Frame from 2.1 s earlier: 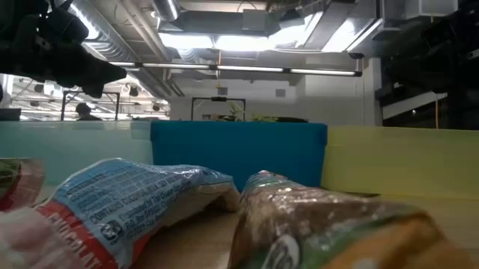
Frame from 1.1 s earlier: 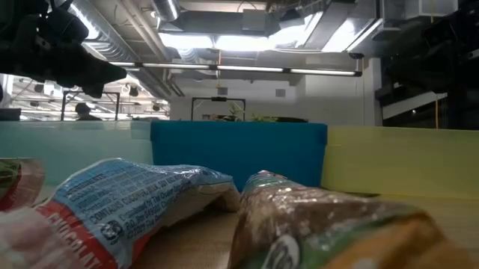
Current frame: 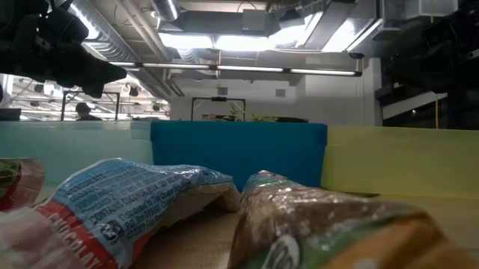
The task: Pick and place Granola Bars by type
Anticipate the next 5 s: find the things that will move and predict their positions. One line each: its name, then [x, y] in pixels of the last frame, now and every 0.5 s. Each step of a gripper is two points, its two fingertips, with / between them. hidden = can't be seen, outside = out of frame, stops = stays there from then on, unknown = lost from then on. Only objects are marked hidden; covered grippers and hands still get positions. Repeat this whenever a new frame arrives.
robot's left gripper: [126, 74]/[125, 74] [126, 74]/[125, 74] [126, 74]/[125, 74] [126, 74]/[125, 74] [126, 74]/[125, 74] [126, 74]/[125, 74] [126, 74]/[125, 74] [126, 75]/[126, 74] [128, 67]/[128, 67] [131, 53]/[131, 52] [135, 49]/[135, 49]
robot's right gripper: [385, 75]/[383, 76] [385, 75]/[383, 76] [385, 75]/[383, 76] [385, 75]/[383, 76] [385, 75]/[383, 76] [385, 75]/[383, 76] [386, 75]/[383, 76] [385, 75]/[383, 76] [386, 75]/[383, 76] [386, 75]/[383, 76] [371, 59]/[370, 61]

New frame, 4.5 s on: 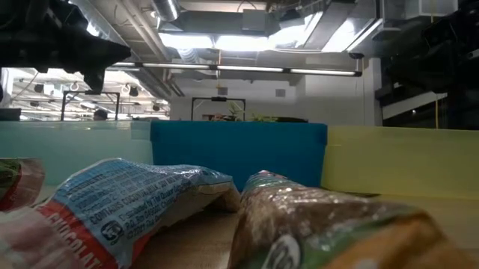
robot's left gripper: [131, 53]/[131, 52] [135, 49]/[135, 49] outside outside [160, 36]/[160, 36] [162, 79]/[166, 77] [147, 111]/[159, 112] [134, 139]/[148, 141] [131, 151]/[146, 153] [128, 164]/[143, 167] [134, 166]/[140, 167]
robot's right gripper: [386, 75]/[383, 76] [371, 59]/[370, 61] [367, 27]/[366, 29] [338, 15]/[338, 17] [329, 22]/[329, 24] stops

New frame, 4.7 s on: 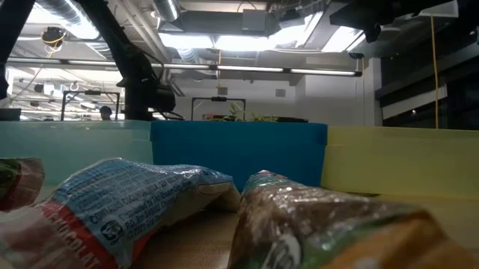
green-wrapped granola bar: hidden hidden hidden hidden hidden hidden hidden [136, 56] [117, 114] hidden hidden
robot's left gripper: [131, 165]/[143, 167] [137, 166]/[140, 167] [161, 124]/[162, 124] outside outside outside outside [145, 69]/[145, 68] [126, 132]/[127, 132] [127, 158]/[127, 157] [123, 167]/[125, 166]

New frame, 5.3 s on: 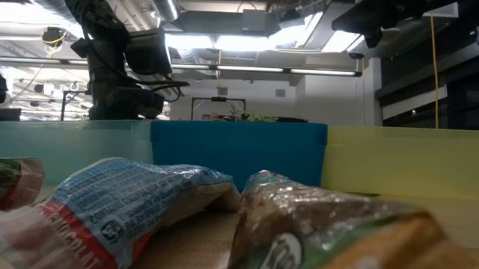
robot's left gripper: [123, 167]/[126, 166] [126, 162]/[129, 160] [131, 141]/[134, 139] [158, 105]/[161, 103] [150, 68]/[153, 64] [144, 73]/[147, 70] [150, 80]/[153, 78] [148, 93]/[151, 92] [148, 123]/[150, 122] [148, 135]/[152, 136] [148, 153]/[151, 154]

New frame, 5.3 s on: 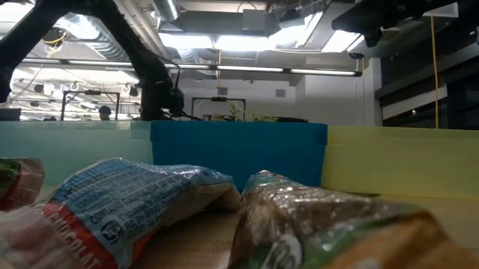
blue-wrapped granola bar: hidden hidden hidden [176, 78] [165, 33] hidden hidden [154, 3] [160, 5] [165, 6] [196, 13]
robot's left gripper: [147, 159]/[150, 160] [147, 163]/[150, 165] [147, 163]/[148, 163] [172, 115]/[172, 114] outside outside outside outside outside outside outside
robot's right gripper: [332, 26]/[331, 28] [332, 26]/[331, 28] [332, 26]/[331, 28] [332, 26]/[331, 28] [332, 26]/[331, 28] [330, 28]/[330, 29] [318, 28]/[318, 29] stops

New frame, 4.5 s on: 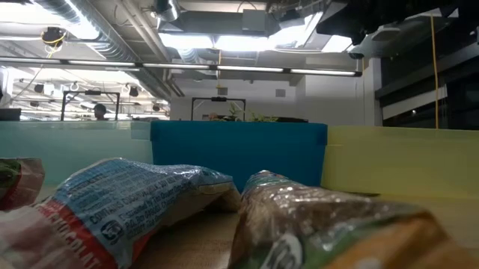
blue-wrapped granola bar: [165, 6] [196, 13] [228, 19] [234, 56] [241, 92] [245, 121] hidden hidden hidden hidden hidden
robot's left gripper: outside outside [235, 14]/[235, 14] [243, 59]/[242, 58] [242, 100]/[242, 100] [244, 132]/[244, 132] [234, 151]/[233, 150] [238, 153]/[237, 153] [249, 151]/[248, 152] [251, 151]/[245, 152] [242, 137]/[230, 142]
robot's right gripper: [316, 30]/[316, 32] [316, 31]/[316, 32] [317, 29]/[316, 31] [318, 29]/[318, 30] [320, 35]/[320, 36] [324, 42]/[323, 43] stops

